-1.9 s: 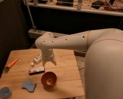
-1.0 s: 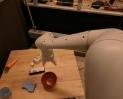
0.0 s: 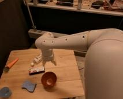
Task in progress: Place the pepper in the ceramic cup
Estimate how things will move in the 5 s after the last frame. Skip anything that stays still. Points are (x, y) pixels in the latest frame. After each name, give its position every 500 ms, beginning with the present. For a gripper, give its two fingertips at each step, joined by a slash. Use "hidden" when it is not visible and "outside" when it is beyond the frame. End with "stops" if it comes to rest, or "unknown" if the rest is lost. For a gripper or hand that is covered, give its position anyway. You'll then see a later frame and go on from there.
robot's right gripper: (44, 65)/(56, 64) (44, 65)/(56, 64) (44, 65)/(56, 64) (44, 65)/(56, 64) (44, 65)/(56, 64) (38, 62)/(49, 58) (32, 57)/(43, 52) (24, 56)/(36, 52) (18, 59)/(30, 55) (13, 62)/(25, 58) (10, 65)/(22, 60)

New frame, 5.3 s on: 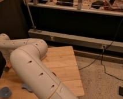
robot's right gripper: (8, 65)/(20, 61) (4, 65)/(16, 60) (2, 65)/(14, 61) (2, 66)/(14, 63) (3, 66)/(14, 63) (4, 65)/(15, 63) (5, 65)/(16, 63) (6, 65)/(15, 64) (8, 65)/(14, 64) (7, 66)/(16, 63) (6, 66)/(18, 63)

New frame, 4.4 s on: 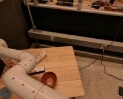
orange toy pepper: (12, 65) (13, 65) (13, 65) (13, 65) (14, 65) (13, 63) (13, 61) hidden (17, 68) (18, 73) (15, 77)
robot's right gripper: (8, 65)/(16, 64) (6, 66)/(18, 63) (7, 65)/(19, 62) (8, 65)/(19, 63) (12, 65)/(14, 64) (13, 63)/(13, 63) (14, 60)/(14, 60) (16, 63)/(17, 62) (17, 68)/(18, 67) (17, 73)/(18, 72) (12, 78)/(13, 77)

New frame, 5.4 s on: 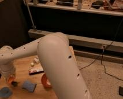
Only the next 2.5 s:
orange toy pepper: (12, 80) (9, 82) (6, 81) (4, 82) (3, 84) (2, 86)
robot's right gripper: (9, 80)/(10, 79) (6, 81)/(7, 81) (5, 82)/(6, 81) (2, 83)/(2, 82) outside/(0, 84) outside

